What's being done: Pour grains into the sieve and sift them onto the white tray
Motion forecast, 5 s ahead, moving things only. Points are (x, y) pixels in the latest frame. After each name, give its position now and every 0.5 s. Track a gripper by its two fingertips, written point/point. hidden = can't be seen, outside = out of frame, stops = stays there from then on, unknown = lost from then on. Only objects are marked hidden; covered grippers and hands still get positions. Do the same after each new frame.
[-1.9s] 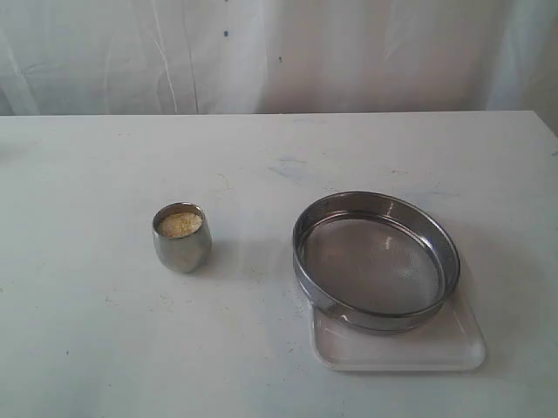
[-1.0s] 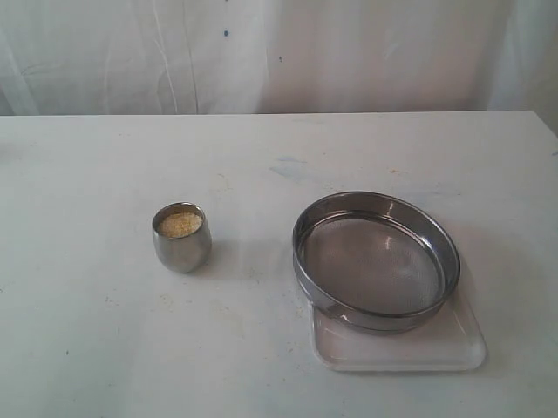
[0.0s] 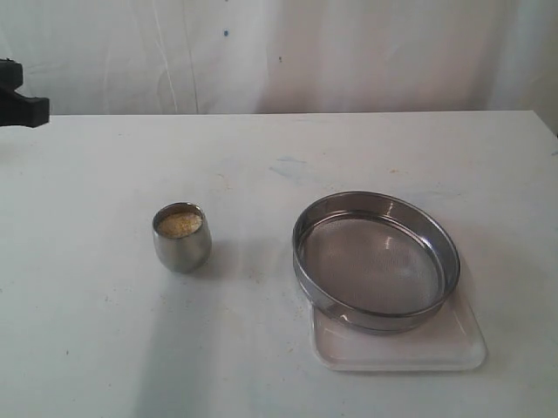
robot's left gripper: outside outside outside outside outside outside outside (65, 255)/(112, 279) (80, 233)/(121, 264) (108, 224)/(144, 256) (123, 224)/(157, 262)

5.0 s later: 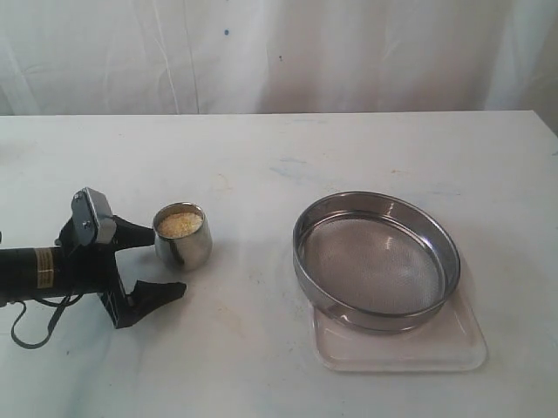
steel cup: (182, 238) (182, 238) (182, 238) (182, 238) (182, 238) (182, 235) (183, 233) (182, 225) (186, 201) (236, 177) (288, 174)
yellow grains: (180, 228) (180, 228) (180, 228) (180, 228) (180, 228) (180, 225) (181, 223) (180, 216) (184, 194) (234, 171) (287, 168)
robot's left gripper: (123, 224)/(157, 262) (134, 215)/(167, 252) (134, 213)/(167, 250) (135, 212)/(170, 247) (143, 206)/(178, 241) (151, 196)/(186, 232) (155, 199)/(183, 229) (155, 198)/(183, 229) (153, 177)/(181, 208) (213, 145)/(238, 187) (256, 134)/(278, 181)

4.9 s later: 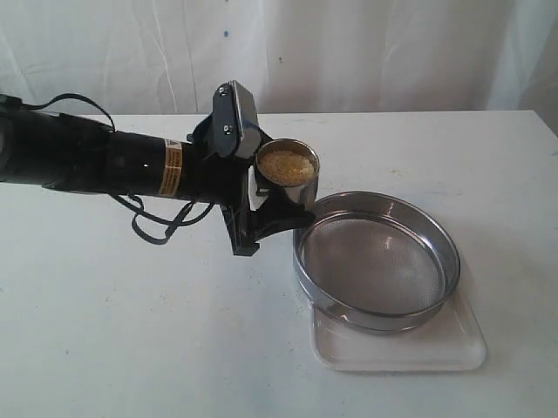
steel cup: (287, 176) (291, 167) (332, 189) (340, 195) (346, 203) (344, 216) (342, 213) (367, 204) (381, 202) (355, 190) (280, 157)
yellow grains: (286, 170) (291, 162) (338, 188) (350, 210) (362, 238) (370, 277) (366, 278) (357, 276) stops
robot's left gripper: (255, 135)/(278, 182) (256, 126)/(277, 176) (292, 140)/(310, 192) (308, 137)/(308, 196) (313, 150)/(294, 204) (321, 161)/(288, 207) (324, 163)/(282, 201) (368, 145)/(320, 179) (376, 159)/(319, 169) (377, 148)/(336, 192) (274, 62)/(298, 127)

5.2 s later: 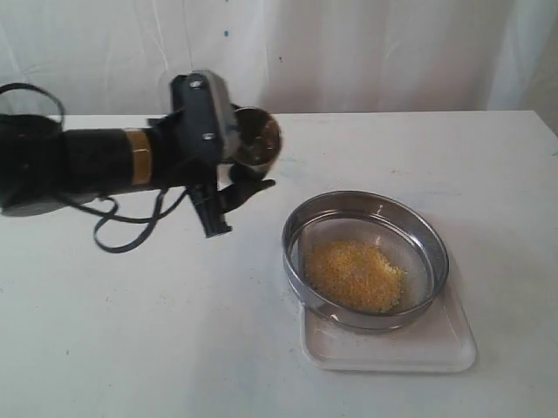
steel cup: (249, 144) (137, 183) (148, 204) (156, 212) stops
robot's left gripper: (204, 93)/(237, 150) (77, 161)/(128, 180) (109, 183)/(152, 202) (114, 185)/(156, 204) (112, 164)/(162, 188) outside/(52, 42) outside outside outside outside outside

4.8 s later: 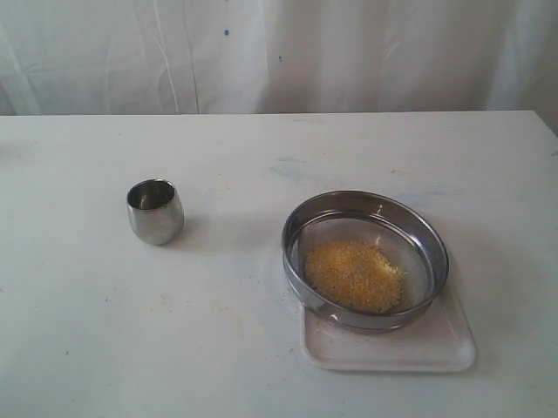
round metal sieve: (365, 260) (365, 260) (365, 260) (365, 260) (365, 260) (364, 262) (367, 264) (372, 266) (370, 266) (386, 258) (396, 249)
yellow grains: (354, 275) (354, 275) (354, 275) (354, 275) (354, 275) (352, 277) (355, 279) (360, 280) (357, 281) (370, 276) (377, 269)
robot's right gripper: outside outside outside (434, 198)/(470, 200) (418, 240)/(453, 243) (420, 265)/(434, 265) (438, 253)/(444, 253) (420, 260)/(442, 260) (432, 263)/(436, 263) (453, 247)/(456, 246) (455, 247)/(458, 247)

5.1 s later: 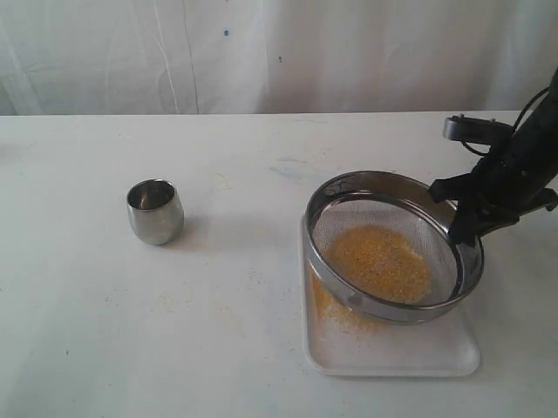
round metal sieve: (394, 246) (393, 254) (392, 251) (386, 239) (385, 255) (385, 242) (381, 259) (387, 247) (394, 252) (398, 271) (395, 258)
yellow grains: (377, 266) (376, 271) (377, 269) (371, 258) (370, 272) (369, 260) (368, 275) (373, 271) (377, 275) (378, 286) (375, 281)
robot's right gripper: (454, 241)/(457, 241) (455, 250)/(458, 250) (455, 249)/(458, 249) (449, 246)/(452, 246) (449, 253)/(453, 253) (447, 245)/(450, 246) (443, 245)/(446, 245) (452, 258)/(455, 258) (457, 241)/(460, 241) (463, 261)/(466, 261) (458, 248)/(461, 248)

